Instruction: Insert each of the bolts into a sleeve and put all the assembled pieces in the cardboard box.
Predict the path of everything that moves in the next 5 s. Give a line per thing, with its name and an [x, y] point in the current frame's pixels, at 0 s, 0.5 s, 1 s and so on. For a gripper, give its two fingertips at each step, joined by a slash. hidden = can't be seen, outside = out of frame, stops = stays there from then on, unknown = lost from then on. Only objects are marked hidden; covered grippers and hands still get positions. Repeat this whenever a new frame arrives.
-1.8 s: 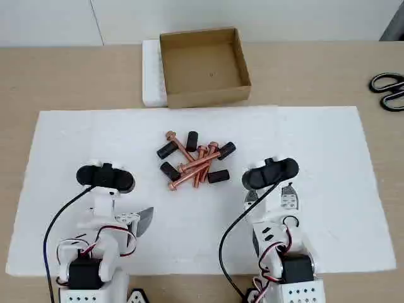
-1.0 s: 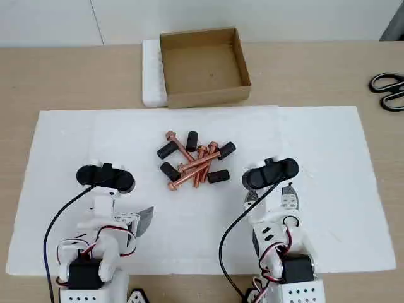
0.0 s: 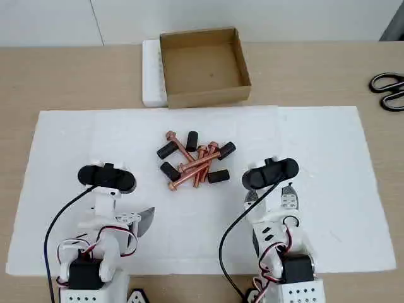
left gripper: [107, 201]/[154, 208] [90, 191]/[136, 191] [73, 181]/[117, 175] [66, 177]/[110, 167] [67, 178]/[111, 166] [80, 176]/[124, 165] stops
right gripper: [252, 189]/[290, 183] [255, 172]/[292, 166] [259, 156]/[294, 149] [239, 158]/[271, 147] [203, 174]/[231, 155] [209, 184]/[234, 163] [210, 184]/[234, 163] [210, 183]/[231, 164] [212, 182]/[230, 164] [216, 178]/[233, 163] [224, 171]/[243, 161]

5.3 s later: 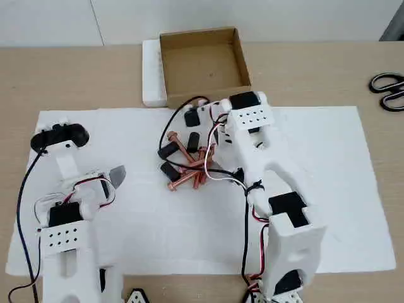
black sleeve: [239, 172] [237, 169] [237, 169] [235, 169] [237, 168] [240, 151] [262, 150] [262, 150] [261, 150] [264, 150] [270, 150]
left gripper: [81, 177]/[124, 166] [81, 177]/[124, 165] [81, 177]/[124, 165] [81, 177]/[124, 165] [81, 177]/[125, 165] [113, 155]/[158, 155] [133, 138]/[177, 143] [155, 158]/[184, 193] [158, 152]/[194, 182] [158, 163]/[199, 143] [162, 169]/[193, 144]
right gripper: [229, 167]/[249, 160] [229, 165]/[246, 161] [229, 164]/[244, 162] [228, 164]/[242, 162] [229, 163]/[244, 161] [232, 148]/[247, 145] [255, 146]/[270, 145] [255, 146]/[270, 145] [254, 146]/[269, 145] [258, 146]/[272, 144] [263, 145]/[278, 144]

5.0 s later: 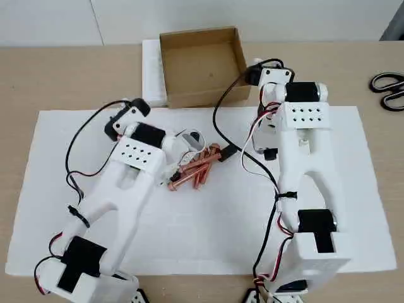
black sleeve: [227, 153] [227, 153] [227, 153] [227, 153] [227, 153] [227, 153] [228, 154] [230, 157] [234, 161] stops
copper bolt: [198, 163] [198, 163] [198, 163] [198, 163] [199, 162] [199, 160] [199, 156] [204, 157] stops
left gripper: [162, 169]/[193, 144] [175, 184]/[196, 159] [169, 184]/[187, 158] [170, 187]/[189, 159] [172, 189]/[191, 162] [175, 186]/[191, 160] [171, 182]/[185, 155] [173, 184]/[192, 155] [175, 182]/[190, 157] [172, 183]/[187, 157] [176, 182]/[183, 155]

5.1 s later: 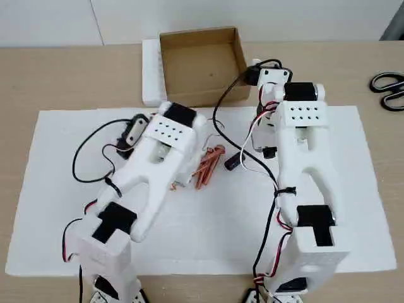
black sleeve: [234, 161] [234, 161] [234, 161] [234, 161] [234, 161] [236, 162] [240, 167] [243, 169] stops
copper bolt: [189, 175] hidden [189, 175] [189, 175] [189, 175] [189, 174] [187, 175] [184, 173] [184, 170] stops
copper bolt: [203, 167] hidden [203, 167] [203, 167] [204, 167] [206, 168] [210, 170] stops
copper bolt: [213, 165] [213, 165] [213, 165] [213, 165] [213, 165] [216, 166] [221, 168] stops
left gripper: [177, 181]/[182, 155] [185, 183]/[191, 157] [178, 182]/[182, 155] [177, 183]/[184, 155] [179, 183]/[189, 156] [180, 185]/[196, 158] [187, 191]/[206, 161] [184, 194]/[207, 164] [167, 175]/[190, 158] [150, 155]/[174, 153] [152, 156]/[162, 158]

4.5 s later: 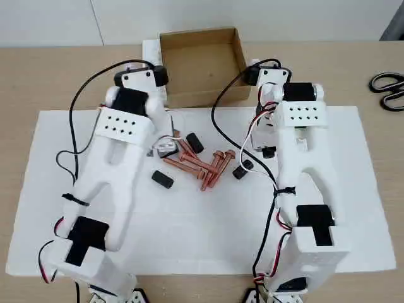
black sleeve: [269, 148] [269, 148] [277, 147] [298, 143] [311, 141] stops
copper bolt: [184, 167] [184, 167] [184, 167] [184, 167] [184, 167] [184, 167] [184, 167] [184, 167] [184, 167] [180, 172] [170, 184]
left gripper: [150, 155]/[174, 153] [152, 156]/[162, 158] [153, 155]/[155, 160] [154, 152]/[155, 159] [157, 149]/[158, 159] [166, 144]/[167, 158] [189, 143]/[187, 161] [195, 143]/[191, 162] [193, 147]/[189, 167] [193, 151]/[188, 170] [193, 153]/[189, 169]
right gripper: [262, 144]/[276, 143] [262, 144]/[276, 143] [270, 142]/[285, 142] [291, 138]/[306, 139] [304, 135]/[320, 138] stops

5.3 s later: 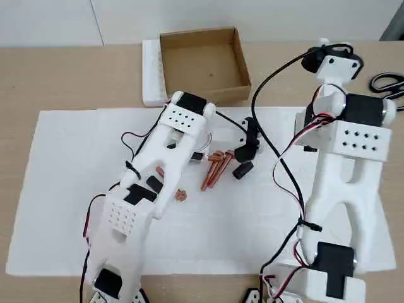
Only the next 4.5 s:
copper bolt: [201, 157] [198, 150] [191, 151] [174, 152] [140, 169] [130, 171] [133, 168] stops
left gripper: [196, 154]/[194, 162] [192, 145]/[190, 154] [182, 147]/[181, 155] [162, 148]/[160, 158] [128, 166]/[128, 176] [122, 168]/[122, 177] [119, 150]/[119, 166] [125, 147]/[119, 169] [133, 149]/[120, 175] [140, 151]/[121, 182]

